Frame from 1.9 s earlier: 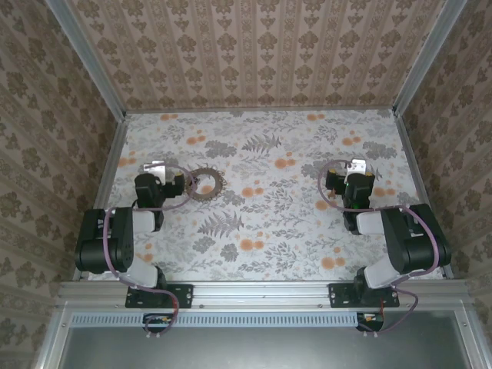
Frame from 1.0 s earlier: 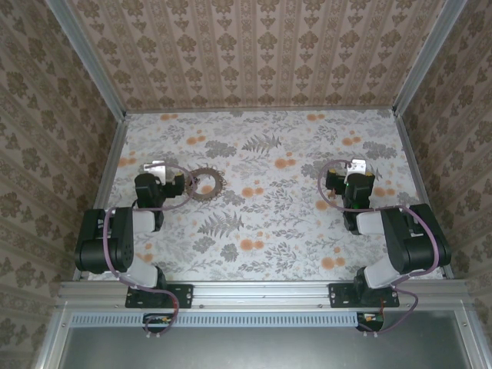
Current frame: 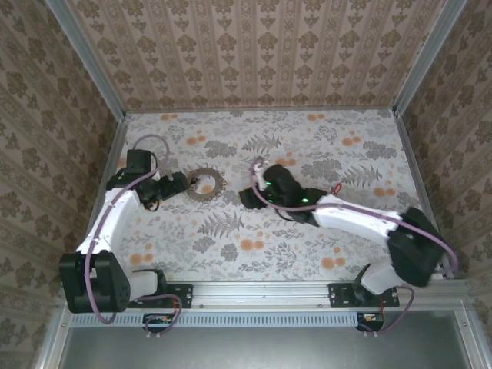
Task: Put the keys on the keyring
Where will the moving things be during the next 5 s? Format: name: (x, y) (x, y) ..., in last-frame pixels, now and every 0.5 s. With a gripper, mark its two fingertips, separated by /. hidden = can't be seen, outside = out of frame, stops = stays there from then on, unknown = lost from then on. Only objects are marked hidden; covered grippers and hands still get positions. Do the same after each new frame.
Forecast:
metal disc with keyrings: (204, 184) (204, 184) (203, 184) (204, 183) (204, 182) (204, 182) (204, 182) (204, 182) (215, 193) (225, 204) (235, 215)
robot's left gripper: (159, 198)/(183, 186) (151, 212)/(167, 192) (156, 212)/(171, 192) (164, 213)/(181, 195) (166, 213)/(183, 195) (165, 212)/(183, 194) (163, 207)/(182, 190) (162, 208)/(181, 190) (161, 206)/(180, 188) (181, 185)/(199, 177) (203, 175)/(218, 190)
robot's right gripper: (243, 192)/(258, 185) (208, 195)/(215, 194) (213, 193)/(218, 192) (216, 196)/(223, 194) (223, 194)/(232, 191) (220, 188)/(229, 185) (221, 189)/(225, 188) (218, 188)/(223, 186) (218, 191)/(220, 190) (232, 199)/(233, 198) (257, 222)/(262, 216)

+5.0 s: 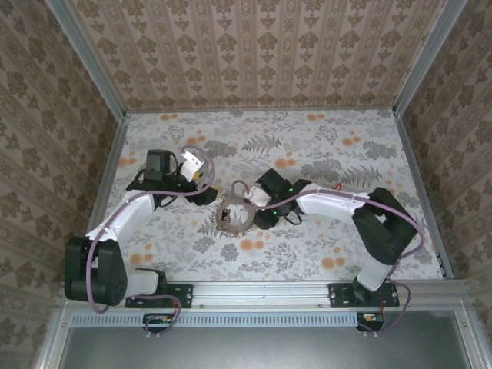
robot's left gripper: (203, 175)/(218, 190) (216, 189)/(222, 212) (183, 184)/(201, 189) (186, 195)/(201, 195) (189, 204)/(204, 202) (190, 203)/(205, 201) (194, 199)/(210, 200) (190, 186)/(205, 189) (197, 167)/(209, 179) (226, 191)/(228, 210) (239, 204)/(239, 218)
robot's right gripper: (258, 222)/(262, 216) (262, 229)/(263, 217) (262, 231)/(259, 221) (258, 228)/(256, 221) (256, 226)/(254, 221) (256, 224)/(255, 218) (258, 220)/(257, 217) (259, 218)/(259, 217) (254, 205)/(254, 205) (249, 197)/(249, 196) (245, 208)/(245, 207)

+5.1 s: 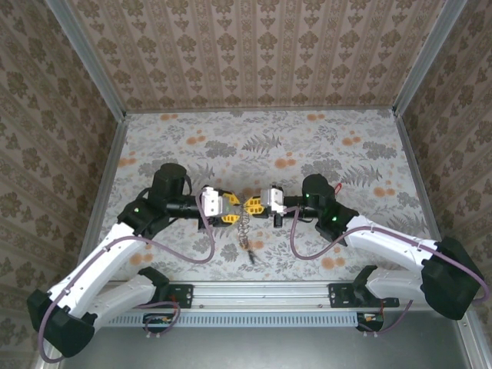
metal disc with keyrings: (242, 218) (241, 218) (242, 214) (245, 216) (246, 212) (243, 208) (240, 205) (241, 200) (243, 198) (246, 199) (250, 201)
robot's left gripper: (239, 205)/(239, 217) (241, 210)/(241, 211) (239, 207)/(239, 207) (241, 209)/(241, 209) (239, 198)/(239, 211) (237, 195)/(237, 206) (236, 186)/(237, 194) (243, 184)/(244, 190) (244, 185)/(245, 193) (246, 192)/(246, 197) (250, 192)/(250, 197)
robot's right gripper: (244, 208)/(244, 207) (243, 211)/(243, 210) (246, 211)/(246, 204) (248, 212)/(248, 205) (246, 205)/(247, 204) (245, 196)/(246, 195) (242, 195)/(242, 194) (243, 185)/(243, 185) (245, 187)/(245, 186) (247, 192)/(247, 191) (251, 193)/(252, 192)

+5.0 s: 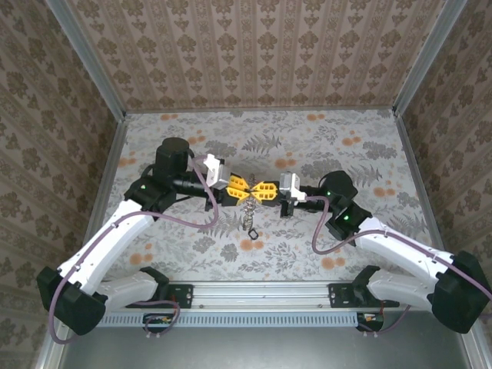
robot's left gripper: (250, 192)/(250, 197) (254, 190)/(254, 190) (254, 196)/(254, 196) (254, 197)/(254, 197) (254, 197)/(254, 197) (256, 194)/(256, 202) (257, 193)/(257, 193) (254, 195)/(254, 195) (244, 188)/(244, 188) stops
robot's right gripper: (252, 193)/(252, 192) (255, 191)/(255, 189) (256, 196)/(257, 191) (257, 197)/(258, 191) (259, 196)/(259, 195) (259, 194)/(259, 193) (259, 192)/(259, 191) (264, 199)/(269, 185) (320, 164)/(336, 166) (337, 194)/(348, 199) (335, 188)/(348, 195)

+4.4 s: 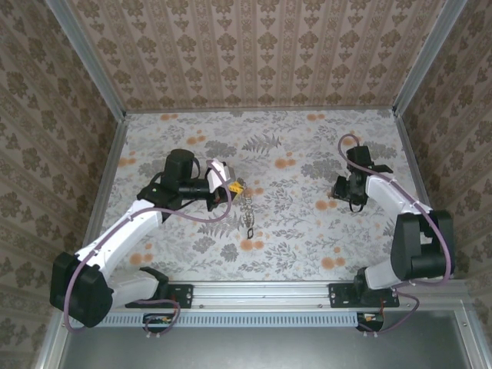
key with red tag: (335, 191) (335, 192) (334, 193) (333, 194) (333, 194) (332, 195) (331, 196) (330, 197) (328, 196) (321, 191) (305, 187)
robot's right gripper: (337, 195)/(346, 198) (336, 188)/(349, 194) (336, 191)/(345, 196) (344, 202)/(352, 207) (341, 186)/(348, 191) (331, 191)/(339, 199) (334, 196)/(338, 200) (335, 196)/(337, 198) (335, 194)/(338, 197) (334, 196)/(334, 196) (298, 181)/(298, 181)

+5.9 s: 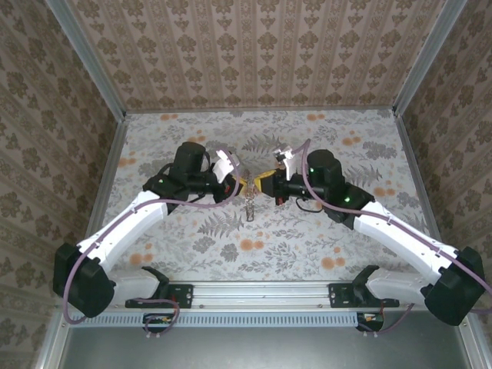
metal disc with keyrings: (249, 189) (252, 192) (253, 193) (255, 192) (253, 191) (251, 190) (253, 188) (257, 192) (259, 196) (259, 198) (260, 200)
robot's left gripper: (245, 185)/(245, 185) (249, 182)/(249, 182) (248, 181)/(248, 181) (248, 181)/(248, 181) (250, 183)/(250, 183) (251, 180)/(251, 180) (252, 180)/(252, 180) (254, 182)/(254, 182) (255, 183)/(255, 183) (256, 183)/(256, 183) (258, 188)/(258, 188)
robot's right gripper: (255, 181)/(256, 180) (255, 174)/(255, 173) (267, 178)/(267, 177) (264, 176)/(265, 175) (252, 175)/(253, 174) (254, 174)/(254, 174) (257, 172)/(257, 172) (261, 172)/(262, 172) (265, 174)/(272, 172) (271, 177)/(277, 169) (266, 187)/(267, 179)

